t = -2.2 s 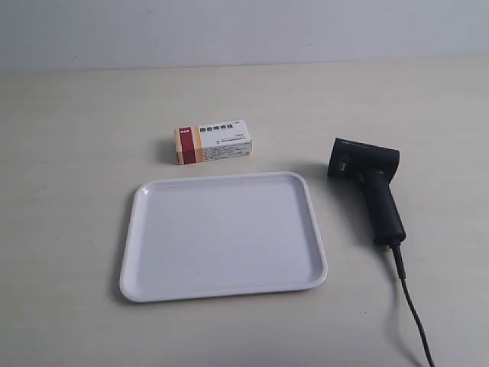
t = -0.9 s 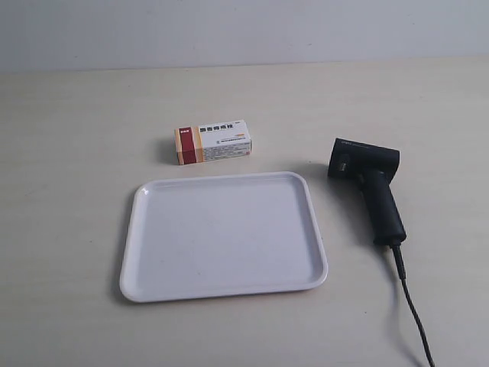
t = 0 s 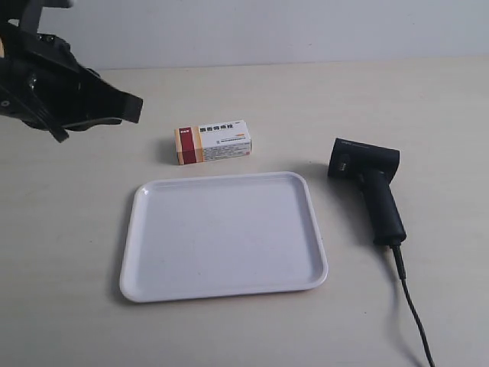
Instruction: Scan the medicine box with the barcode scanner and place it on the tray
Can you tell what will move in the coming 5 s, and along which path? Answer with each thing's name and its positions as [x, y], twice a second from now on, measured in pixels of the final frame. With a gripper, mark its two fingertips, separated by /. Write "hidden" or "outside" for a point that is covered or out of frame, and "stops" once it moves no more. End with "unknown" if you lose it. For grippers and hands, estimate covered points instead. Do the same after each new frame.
robot's left gripper: [118, 115]/[119, 115] [130, 62]/[131, 62] [131, 60]/[131, 60] [139, 95]/[166, 119] [133, 98]/[155, 139] [142, 104]/[160, 149] [135, 118]/[158, 160] [175, 95]/[187, 133] [192, 109]/[200, 145] [197, 109]/[206, 144] [201, 114]/[208, 150]
robot's right gripper: outside outside [465, 163]/[465, 163] [475, 175]/[476, 175] [472, 180]/[473, 180] [450, 193]/[457, 196] [448, 193]/[456, 197] [448, 195]/[456, 198] [446, 203]/[454, 207] stops

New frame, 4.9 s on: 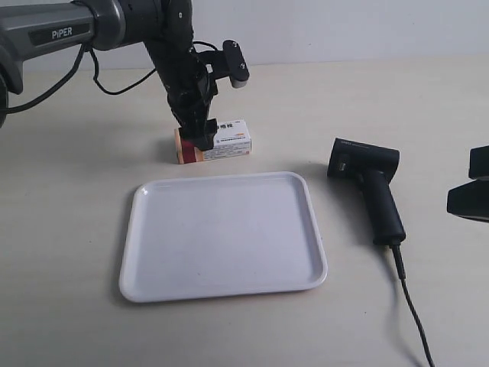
white and red medicine box: [213, 142] [213, 141] [213, 141] [213, 141] [213, 140] [207, 144] [200, 88] [191, 114] [187, 133] [181, 152] [178, 159]
robot's left gripper: [200, 115]/[208, 150] [201, 113]/[209, 152] [205, 111]/[212, 151] [206, 117]/[213, 156] [205, 123]/[212, 161] [201, 134]/[204, 161] [193, 77]/[197, 108] [185, 105]/[188, 135] [186, 131]/[188, 163] [174, 146]/[176, 178] [173, 149]/[175, 181]
robot's right gripper: [446, 204]/[454, 208] [447, 204]/[454, 207] [447, 204]/[454, 207] [447, 204]/[455, 207] [447, 205]/[455, 208] [448, 205]/[455, 208] [459, 188]/[467, 191] [391, 164]/[442, 182] [371, 170]/[417, 185] [359, 179]/[405, 186] [353, 181]/[400, 190]

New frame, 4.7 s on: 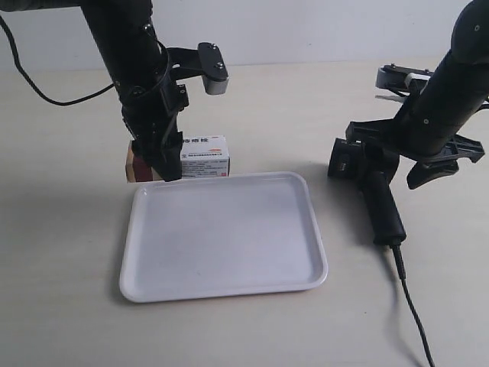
white and red medicine box: [178, 159] [178, 159] [178, 159] [180, 160] [185, 161] [189, 152] [193, 142] [195, 136] [199, 130] [204, 132] [208, 137]
black barcode scanner: [371, 186] [372, 185] [373, 185] [384, 177] [364, 171] [354, 175] [344, 179] [345, 180] [367, 177] [374, 181] [371, 188]
robot's left gripper: [173, 149]/[174, 181] [173, 149]/[175, 181] [173, 149]/[175, 181] [174, 149]/[177, 181] [186, 150]/[180, 184] [191, 146]/[183, 180] [193, 135]/[186, 170] [196, 125]/[189, 161] [198, 118]/[196, 154] [205, 124]/[203, 159] [206, 124]/[205, 159]
robot's right gripper: [357, 177]/[406, 186] [349, 183]/[395, 192] [354, 192]/[387, 198] [363, 188]/[395, 191] [345, 182]/[379, 181] [318, 194]/[351, 191] [318, 195]/[351, 192] [318, 195]/[351, 191] [360, 174]/[393, 174] [353, 196]/[384, 197] [352, 198]/[382, 198]

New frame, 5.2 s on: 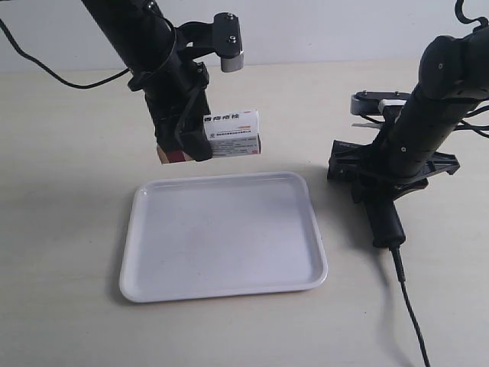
white and red medicine box: [209, 137] [210, 142] [215, 194] [214, 210] [215, 214] stops
robot's left gripper: [208, 125]/[206, 159] [209, 130]/[207, 164] [210, 183]/[212, 219] [207, 201]/[211, 235] [210, 208]/[215, 241] [214, 201]/[222, 241] [204, 157]/[205, 172] [189, 120]/[189, 121] [158, 137]/[158, 137] [99, 122]/[99, 123] outside
robot's right gripper: [352, 198]/[382, 198] [342, 199]/[392, 201] [344, 182]/[396, 185] [347, 173]/[401, 177] [348, 174]/[401, 177] [348, 174]/[401, 177] [353, 174]/[396, 177] [385, 142]/[386, 142] [416, 104]/[417, 104] outside outside

